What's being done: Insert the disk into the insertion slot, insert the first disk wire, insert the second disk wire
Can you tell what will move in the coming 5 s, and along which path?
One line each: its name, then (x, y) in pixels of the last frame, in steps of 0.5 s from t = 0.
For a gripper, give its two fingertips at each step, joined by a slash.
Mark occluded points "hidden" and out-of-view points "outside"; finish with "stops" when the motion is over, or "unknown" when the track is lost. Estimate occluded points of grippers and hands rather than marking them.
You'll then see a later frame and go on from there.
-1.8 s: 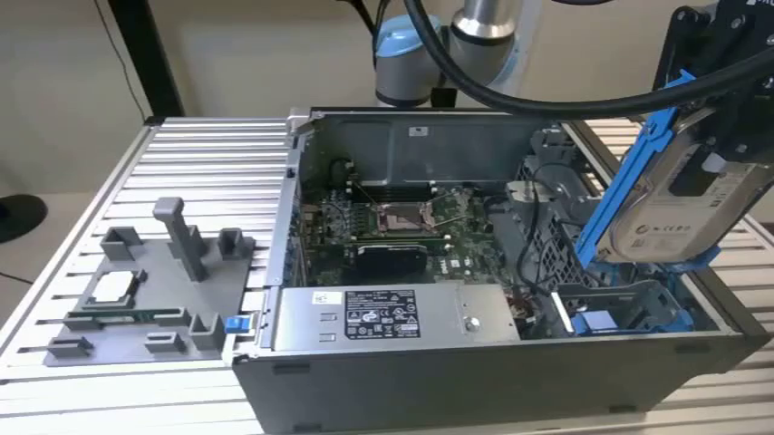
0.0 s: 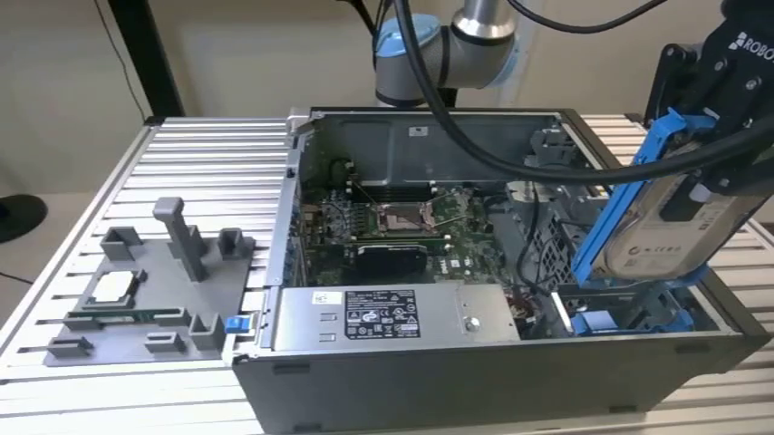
hard disk in blue caddy: (685, 205) (682, 215) (679, 223) (677, 226) (675, 228) (670, 235) (664, 241) (660, 247) (656, 253) (652, 259) (648, 265)
gripper: (665, 204)/(665, 204) (664, 213)/(664, 213) (663, 220)/(663, 220) (663, 223)/(663, 223) (660, 225)/(660, 225) (654, 231)/(654, 231) (649, 236)/(649, 236) (645, 241)/(645, 241) (640, 246)/(640, 246) (635, 253)/(635, 253) (630, 259)/(630, 259)

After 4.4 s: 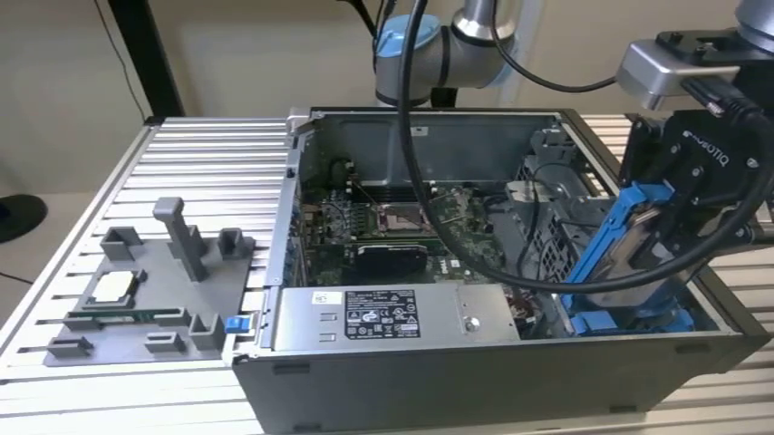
hard disk in blue caddy: (653, 257) (649, 264) (645, 271) (643, 274) (641, 277) (640, 278) (610, 314) (600, 325) stops
gripper: (636, 251)/(636, 251) (631, 258)/(631, 258) (626, 265)/(626, 265) (622, 271)/(622, 271) (622, 271)/(622, 271) (622, 271)/(622, 271) (607, 227)/(655, 304) (607, 228)/(655, 304) (610, 222)/(659, 299) (620, 205)/(673, 282) (626, 196)/(681, 273)

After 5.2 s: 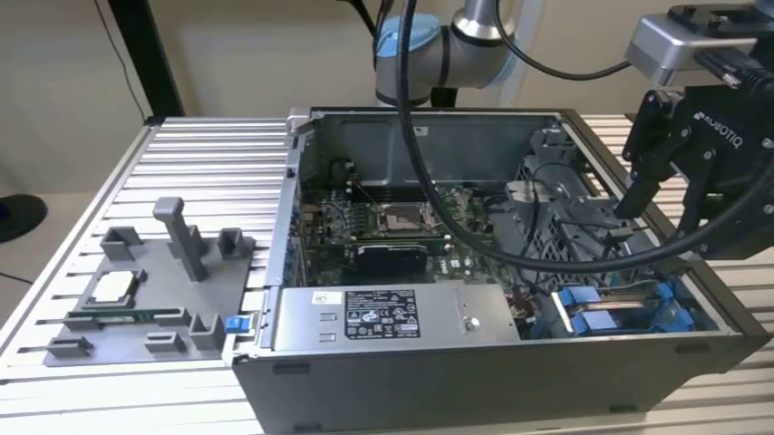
gripper: (626, 196)/(681, 273) (625, 196)/(681, 273) (625, 196)/(681, 273) (625, 196)/(681, 273) (624, 198)/(681, 275) (622, 199)/(680, 274) (617, 194)/(673, 267) (612, 192)/(666, 265) (608, 189)/(659, 261) (606, 187)/(655, 260) (609, 193)/(659, 269)

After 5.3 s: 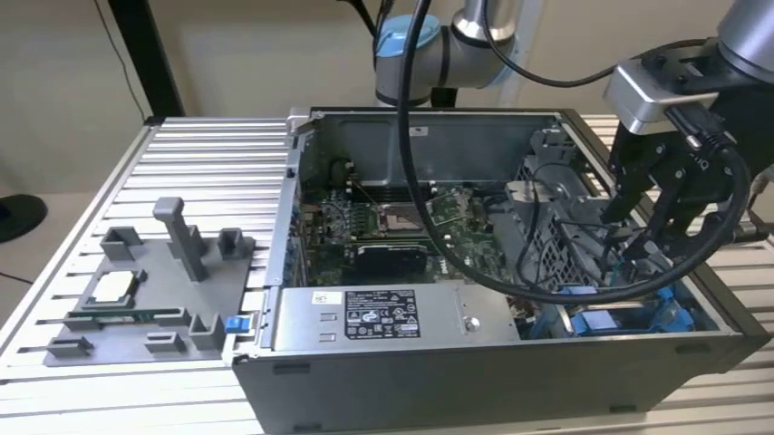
gripper: (607, 192)/(655, 269) (606, 189)/(652, 266) (607, 191)/(653, 268) (606, 191)/(652, 269) (606, 192)/(652, 269) (607, 192)/(653, 269) (607, 192)/(654, 270) (608, 192)/(654, 270) (622, 236)/(622, 236) stops

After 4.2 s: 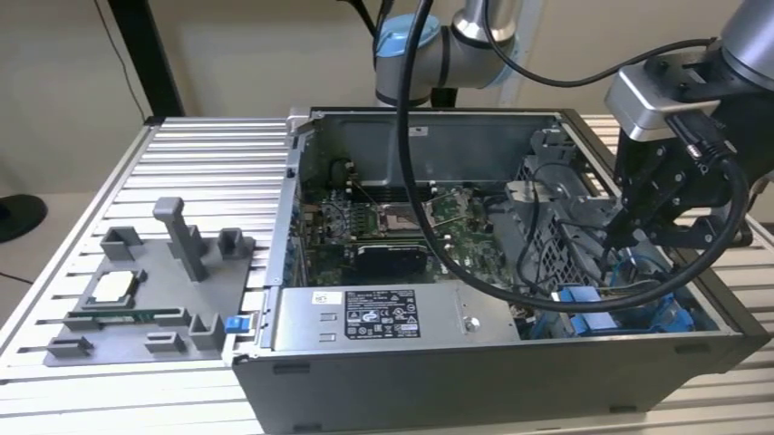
gripper: (622, 236)/(622, 236) (622, 236)/(622, 236) (630, 238)/(630, 238) (641, 247)/(641, 247) (650, 257)/(650, 257) (654, 263)/(654, 263) (655, 267)/(655, 267) (653, 269)/(653, 269) (651, 272)/(651, 272) stops

